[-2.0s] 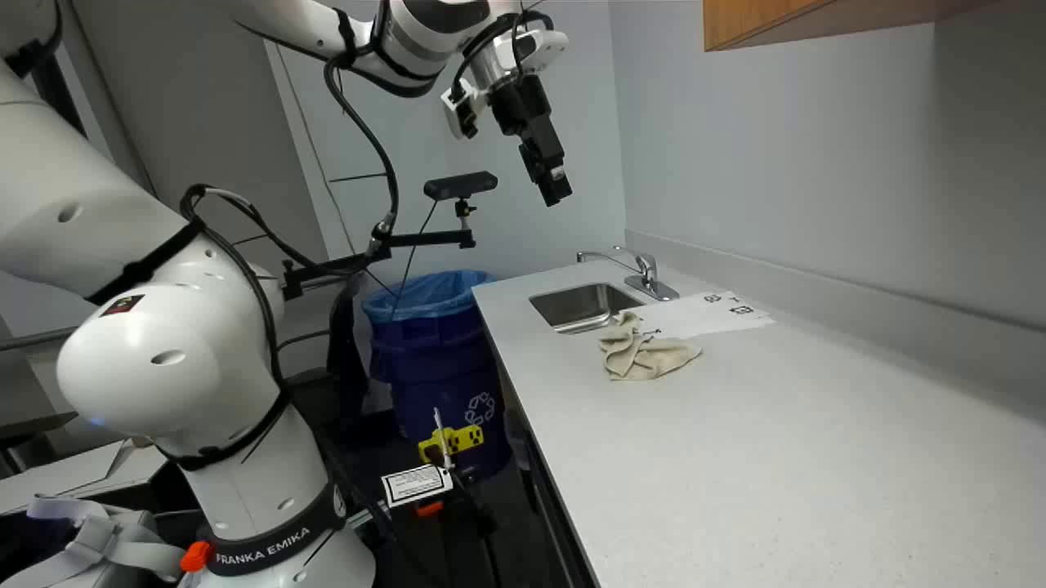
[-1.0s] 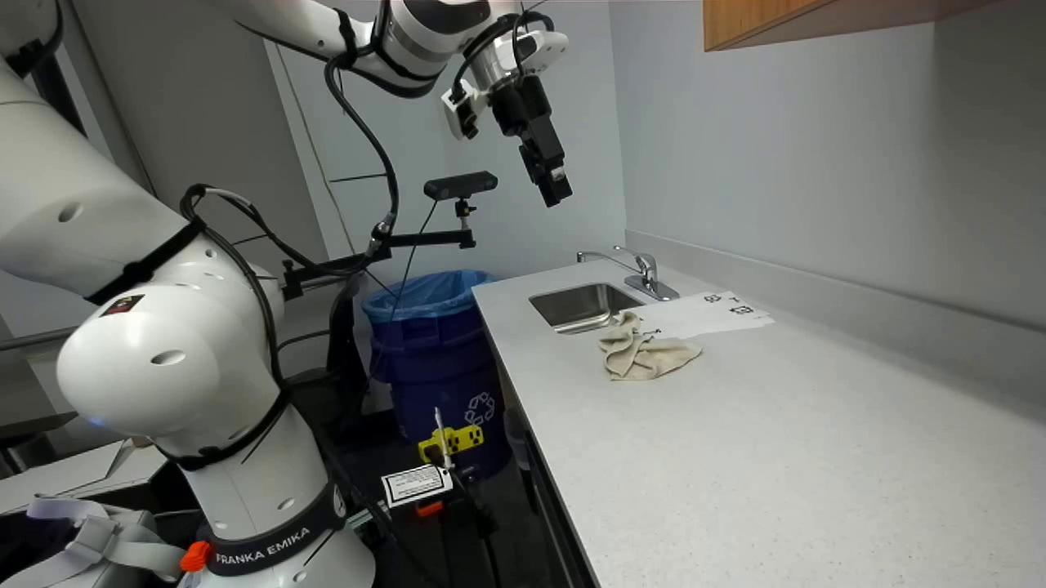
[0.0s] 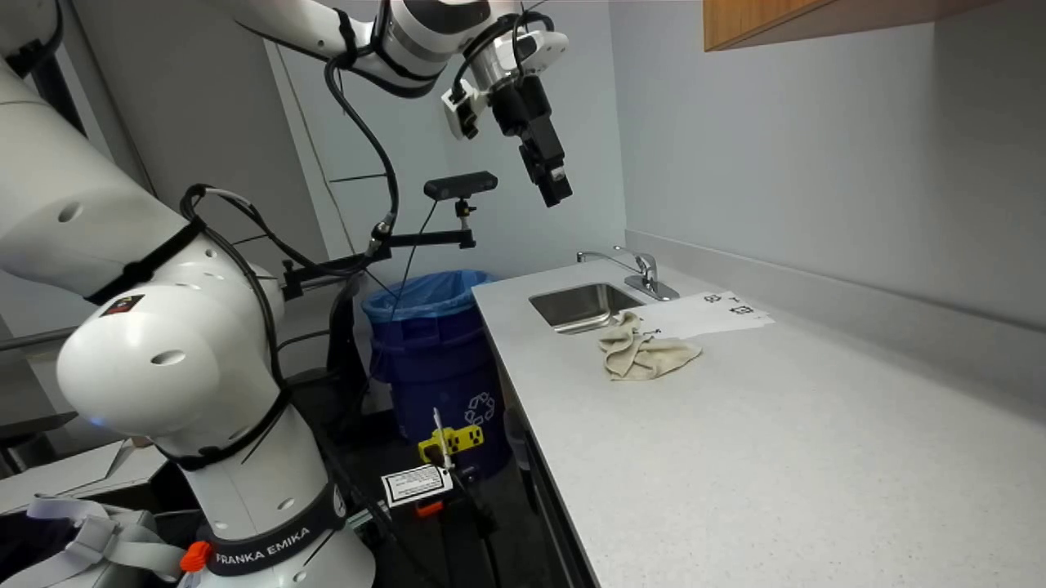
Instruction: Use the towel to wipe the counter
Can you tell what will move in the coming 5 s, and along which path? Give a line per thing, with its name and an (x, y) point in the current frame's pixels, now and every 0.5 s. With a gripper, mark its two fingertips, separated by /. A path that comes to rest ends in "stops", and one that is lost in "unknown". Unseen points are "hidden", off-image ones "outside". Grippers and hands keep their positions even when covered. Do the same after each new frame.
gripper: (567, 195)/(556, 203) (567, 195)/(556, 203) (567, 195)/(556, 203) (567, 195)/(556, 203) (567, 195)/(556, 203) (567, 195)/(556, 203) (566, 198)/(556, 205) (552, 208)/(540, 207) (630, 180)/(606, 175) (659, 187)/(631, 181) (662, 184)/(634, 179)

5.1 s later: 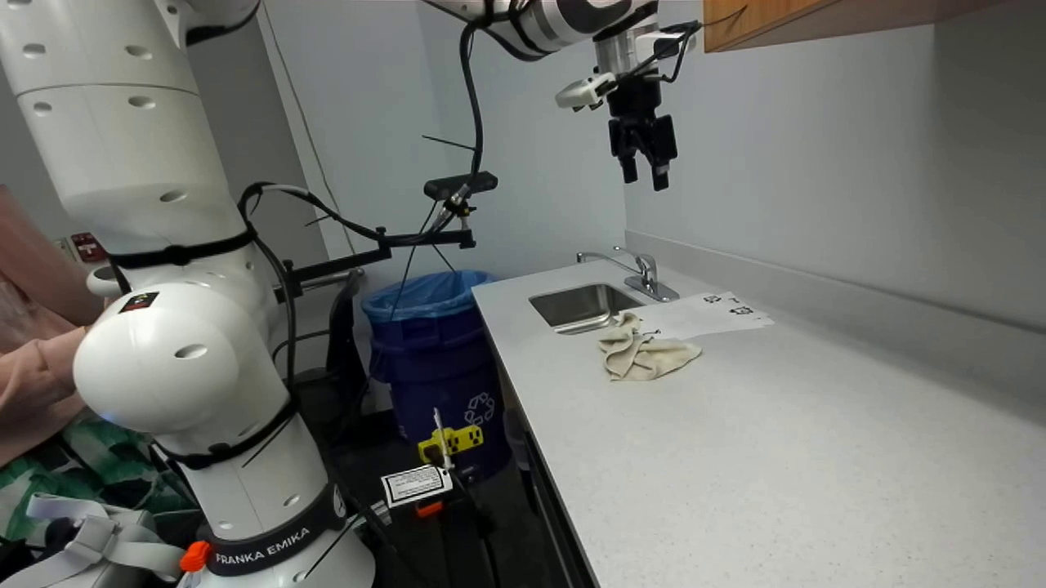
beige towel: (644, 351) (644, 351) (644, 351) (644, 351) (644, 351) (644, 351) (646, 351) (648, 351) (653, 350) (665, 355) (675, 362)
gripper: (663, 187)/(635, 181) (653, 237)/(626, 227) (647, 275)/(621, 263) (641, 300)/(616, 286) (630, 314)/(607, 299) (636, 323)/(612, 309) (642, 354)/(619, 338) (646, 357)/(629, 346) (642, 352)/(637, 349) (655, 357)/(651, 354) (674, 369)/(671, 366)

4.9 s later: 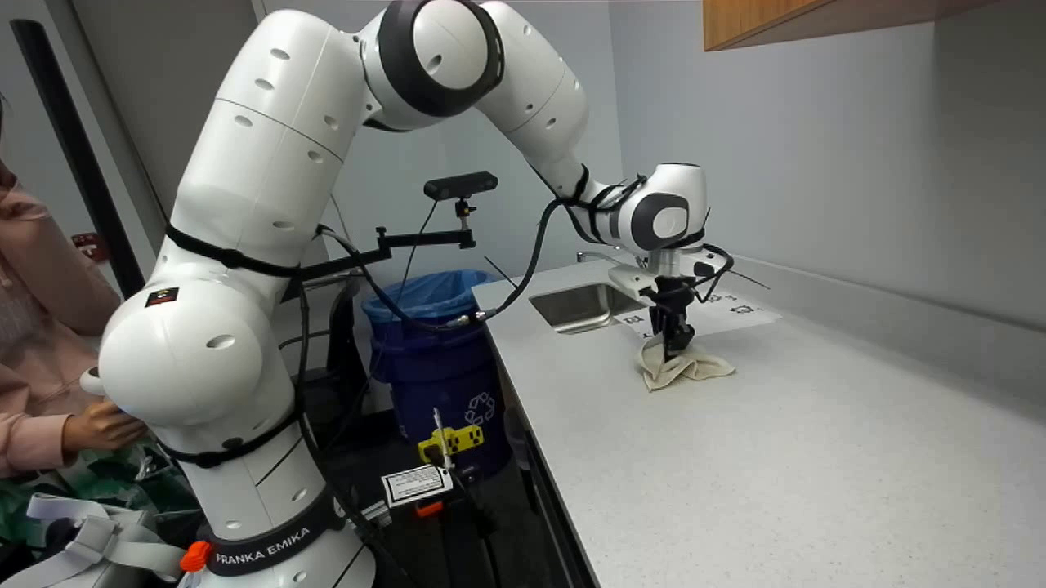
beige towel: (680, 363) (661, 359) (642, 355) (625, 352) (629, 354) (662, 370) (681, 385) (650, 370) (619, 355) (629, 357) (666, 379)
gripper: (670, 366)/(667, 363) (681, 377)/(678, 373) (656, 366)/(654, 363) (610, 351)/(606, 348) (614, 352)/(610, 349) (654, 371)/(650, 367) (680, 393)/(677, 389) (654, 381)/(652, 377) (607, 356)/(603, 353) (620, 358)/(617, 355) (659, 379)/(657, 375)

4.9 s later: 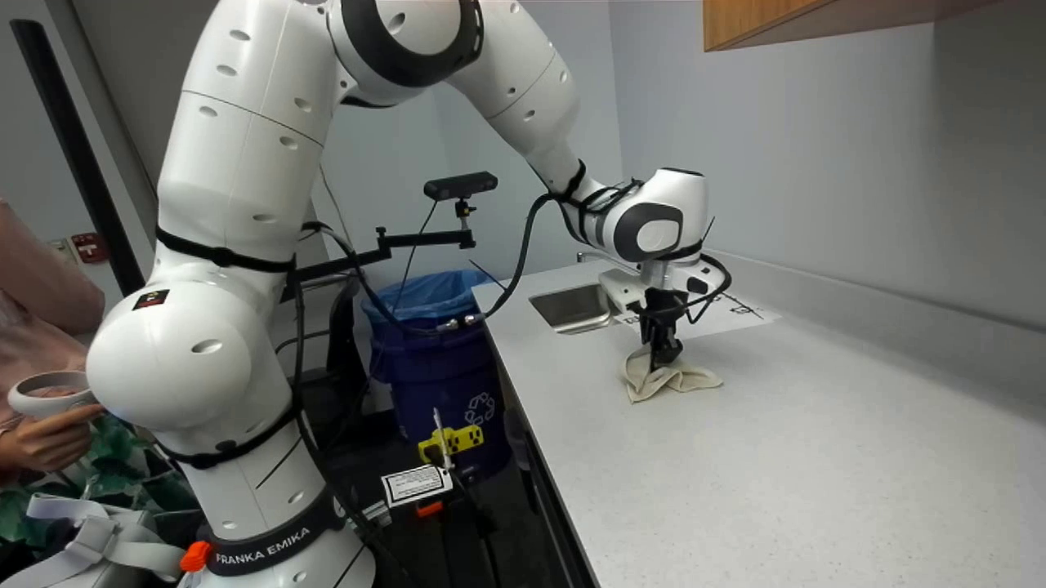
beige towel: (664, 376) (682, 400) (670, 399) (618, 359) (619, 351) (646, 375) (672, 399) (655, 388) (638, 377) (635, 365) (670, 371)
gripper: (655, 375)/(652, 372) (674, 401)/(671, 397) (662, 399)/(660, 395) (607, 359)/(604, 356) (611, 353)/(607, 350) (655, 373)/(652, 370) (664, 400)/(663, 396) (630, 403)/(629, 398) (624, 382)/(622, 378) (627, 365)/(624, 361) (661, 371)/(658, 367)

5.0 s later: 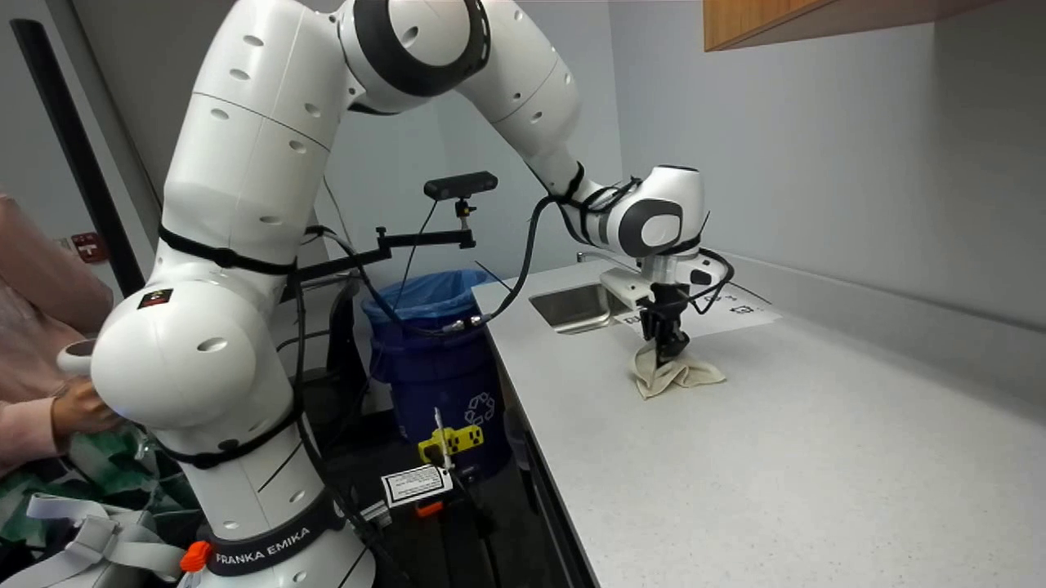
beige towel: (670, 371) (690, 394) (659, 389) (624, 363) (649, 361) (665, 378) (658, 387) (632, 371) (636, 358) (645, 364) (646, 369)
gripper: (661, 371)/(658, 367) (684, 393)/(681, 389) (650, 391)/(647, 387) (614, 361)/(611, 358) (641, 359)/(637, 356) (675, 378)/(672, 375) (648, 389)/(646, 385) (617, 367)/(614, 364) (627, 350)/(624, 347) (644, 361)/(631, 350) (635, 357)/(612, 339)

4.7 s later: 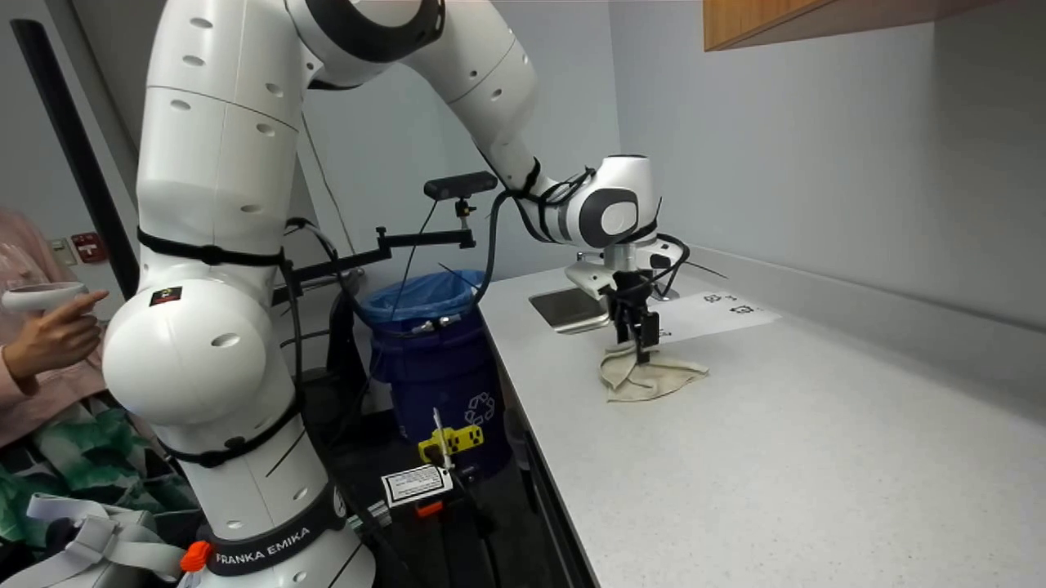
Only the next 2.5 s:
gripper: (643, 361)/(625, 345) (618, 348)/(595, 330) (579, 322)/(556, 308) (551, 300)/(528, 291) (549, 301)/(527, 293) unknown

